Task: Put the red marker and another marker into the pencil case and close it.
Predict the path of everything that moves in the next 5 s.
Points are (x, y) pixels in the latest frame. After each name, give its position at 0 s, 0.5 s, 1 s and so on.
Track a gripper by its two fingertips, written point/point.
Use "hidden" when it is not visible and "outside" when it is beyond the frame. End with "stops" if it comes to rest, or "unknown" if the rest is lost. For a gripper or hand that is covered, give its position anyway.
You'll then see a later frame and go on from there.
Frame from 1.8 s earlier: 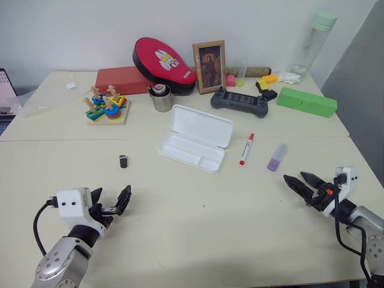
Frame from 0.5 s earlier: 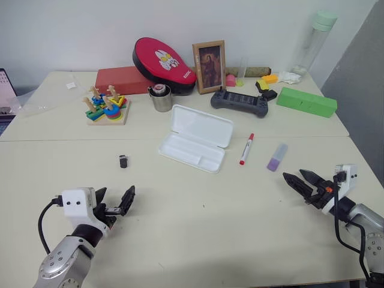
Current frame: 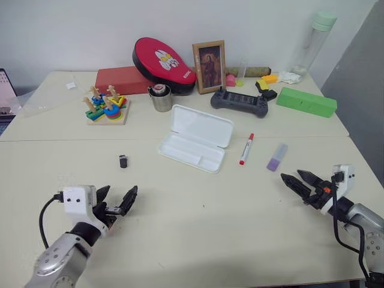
white pencil case: (195, 139) (195, 139) (195, 139) (195, 139) (195, 139) (195, 139) (195, 139) (195, 139) (195, 139) (195, 139) (190, 147)
left gripper: (110, 185)/(137, 185) (113, 184)/(138, 191) (114, 183)/(139, 194) (114, 183)/(138, 194) (112, 183)/(137, 195) stops
right gripper: (281, 174)/(297, 170) (268, 169)/(282, 161) (246, 166)/(260, 153) (230, 161)/(244, 147) (225, 157)/(239, 145) (221, 157)/(233, 148) (218, 157)/(227, 150) (214, 157)/(222, 152) (215, 155)/(220, 152) stops

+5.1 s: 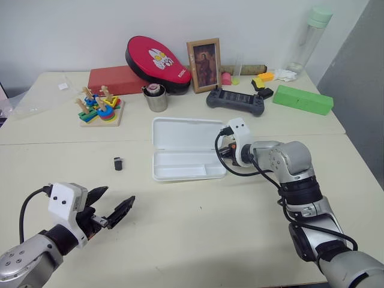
white pencil case: (189, 149) (194, 158) (195, 170) (195, 181) stops
left gripper: (109, 187)/(135, 196) (107, 185)/(134, 194) (110, 183)/(136, 193) (112, 182)/(138, 192) (112, 182)/(138, 192) (112, 183)/(137, 192) (113, 183)/(138, 194) (116, 183)/(140, 196) (121, 186)/(143, 202) (133, 179)/(154, 201) (134, 176)/(157, 199)
right gripper: (217, 154)/(219, 151) (223, 157)/(224, 155) (225, 169)/(227, 166) (228, 180)/(230, 178) (228, 185)/(234, 177) (235, 185)/(245, 174) (242, 184)/(252, 171) (243, 175)/(252, 162) (249, 156)/(260, 145) (239, 145)/(250, 137) (238, 142)/(250, 137)

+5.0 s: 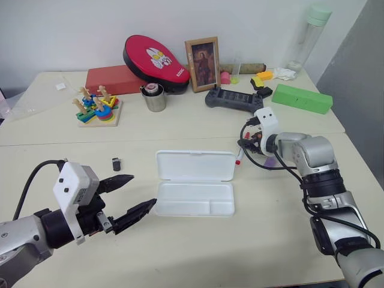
red and white marker: (245, 149) (246, 149) (252, 150) (252, 148) (244, 133) (221, 135) (211, 156) (200, 176) (199, 185) (196, 190) (196, 189)
left gripper: (134, 176)/(157, 199) (135, 176)/(158, 199) (135, 174)/(158, 197) (137, 169)/(160, 192) (140, 168)/(163, 192) (137, 167)/(160, 190) (134, 165)/(157, 188) (131, 162)/(155, 185) (130, 161)/(154, 184) stops
right gripper: (238, 142)/(250, 137) (239, 144)/(249, 139) (242, 146)/(248, 142) (243, 143)/(248, 139) (235, 130)/(239, 125) (210, 132)/(214, 126) (200, 154)/(204, 147) (190, 176)/(193, 169) (189, 186)/(192, 179) (187, 189)/(189, 177) (191, 182)/(196, 159)

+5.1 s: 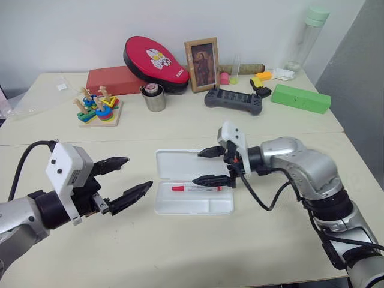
purple translucent marker: hidden (275, 157) (275, 157) (275, 157) (275, 157) (274, 156) (266, 145) (256, 130) (217, 140) (191, 174) (184, 188)
left gripper: (129, 159)/(153, 182) (135, 162)/(157, 187) (142, 170)/(160, 202) (145, 166)/(162, 199) (157, 156)/(174, 194) (158, 156)/(175, 193) (155, 153)/(173, 190) (150, 150)/(169, 185) (144, 151)/(163, 184) (138, 149)/(157, 182) (130, 146)/(149, 179)
right gripper: (192, 181)/(197, 155) (215, 160)/(221, 136) (244, 145)/(260, 134) (259, 150)/(279, 142) (259, 160)/(280, 152) (264, 156)/(275, 150) (258, 145)/(266, 139) (247, 130)/(256, 123) (208, 144)/(214, 130) (185, 179)/(188, 164) (177, 193)/(179, 178)

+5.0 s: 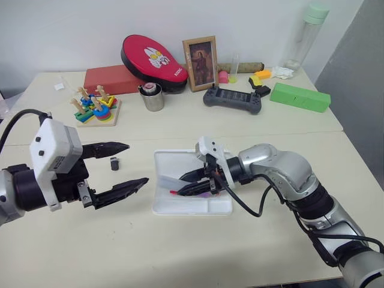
purple translucent marker: (184, 188) (184, 197) (183, 201) stops
left gripper: (130, 146)/(149, 179) (129, 145)/(148, 178) (129, 144)/(149, 176) (128, 143)/(148, 175) (127, 144)/(148, 175) (127, 144)/(147, 175) (124, 147)/(145, 176) (118, 152)/(141, 177) (100, 152)/(128, 170) (87, 155)/(118, 159) (98, 160)/(126, 162)
right gripper: (177, 193)/(179, 178) (178, 205)/(181, 191) (175, 206)/(177, 192) (175, 209)/(176, 194) (177, 200)/(179, 176) (183, 193)/(185, 165) (193, 190)/(195, 162) (201, 186)/(204, 157) (216, 176)/(217, 146) (219, 171)/(218, 138) (219, 169)/(218, 136)

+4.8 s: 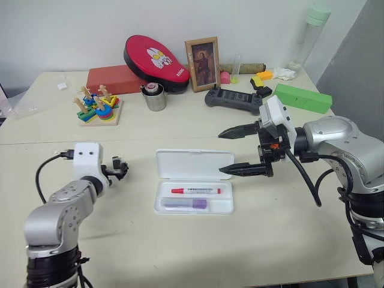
small black sharpener: (115, 164) (115, 164) (115, 164) (106, 158) (96, 134) (142, 150) (178, 180) (199, 194) (210, 195) (217, 197) (222, 202)
left gripper: (96, 161)/(125, 164) (101, 159)/(128, 160) (110, 161)/(121, 161) (103, 156)/(111, 156) (94, 134)/(103, 135) (139, 148)/(147, 153) (175, 176)/(181, 185) (197, 190)/(201, 200) (209, 190)/(213, 200) (216, 192)/(220, 201) (221, 189)/(223, 208)
right gripper: (219, 169)/(218, 136) (219, 168)/(219, 135) (218, 168)/(218, 135) (223, 173)/(222, 140) (229, 182)/(225, 147) (232, 186)/(227, 151) (233, 187)/(228, 153) stops

